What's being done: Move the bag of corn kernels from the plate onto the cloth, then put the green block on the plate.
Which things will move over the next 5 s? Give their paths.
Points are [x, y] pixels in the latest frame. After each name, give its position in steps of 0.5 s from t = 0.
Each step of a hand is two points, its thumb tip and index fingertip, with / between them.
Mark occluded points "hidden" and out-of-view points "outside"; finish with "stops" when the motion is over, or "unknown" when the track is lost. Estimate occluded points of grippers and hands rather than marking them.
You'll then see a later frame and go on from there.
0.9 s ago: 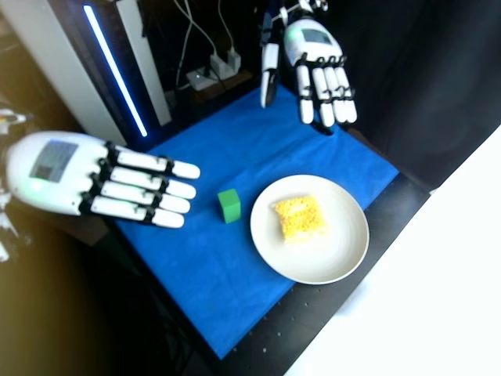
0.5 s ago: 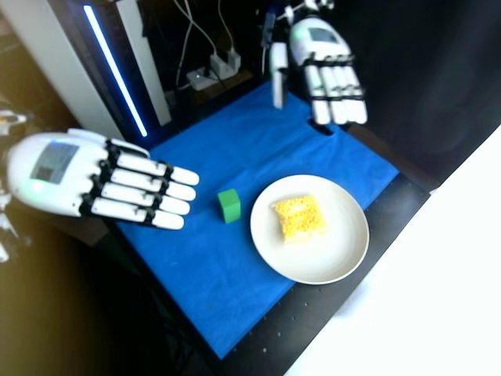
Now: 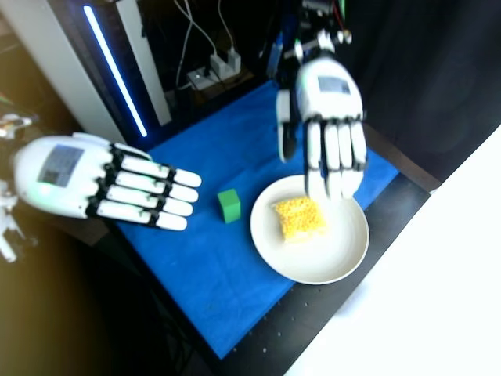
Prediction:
bag of yellow corn kernels: [300, 219] [300, 219] [301, 209] [301, 180] [298, 139] [263, 137] [241, 136] stops
left robot hand: [151, 158]/[200, 182] [153, 158]/[202, 180] [154, 155]/[204, 178] [154, 156]/[204, 179] [153, 161]/[203, 182] [153, 161]/[202, 182] [157, 165]/[207, 185] [180, 175]/[232, 188] [213, 186]/[254, 188] [219, 182]/[244, 180] [211, 153]/[238, 148]
right robot hand: [285, 161]/[316, 199] [279, 194]/[308, 242] [283, 203]/[309, 237] [285, 181]/[309, 201] [285, 141]/[308, 153] [239, 111]/[274, 141] [228, 93]/[275, 124] [265, 91]/[321, 103] [281, 86]/[345, 88] stops

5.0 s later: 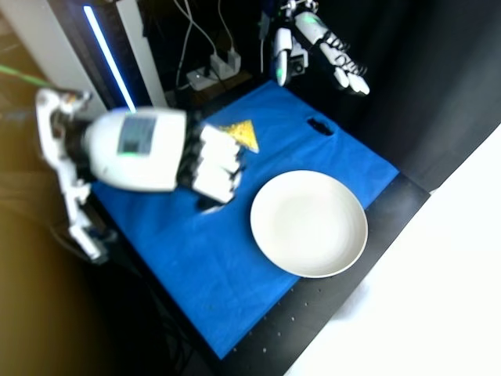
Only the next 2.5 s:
white round plate: [309, 224] [309, 224] [309, 224] [305, 217] [301, 210] [297, 203]
left robot hand: [211, 153]/[238, 148] [296, 174]/[322, 176] [301, 200]/[323, 192] [271, 162]/[303, 159] [241, 125]/[284, 126] [211, 88]/[264, 92]
right robot hand: [281, 85]/[345, 86] [279, 86]/[343, 92] [276, 85]/[339, 95] [279, 81]/[343, 85] [282, 77]/[347, 76] [285, 72]/[352, 67]

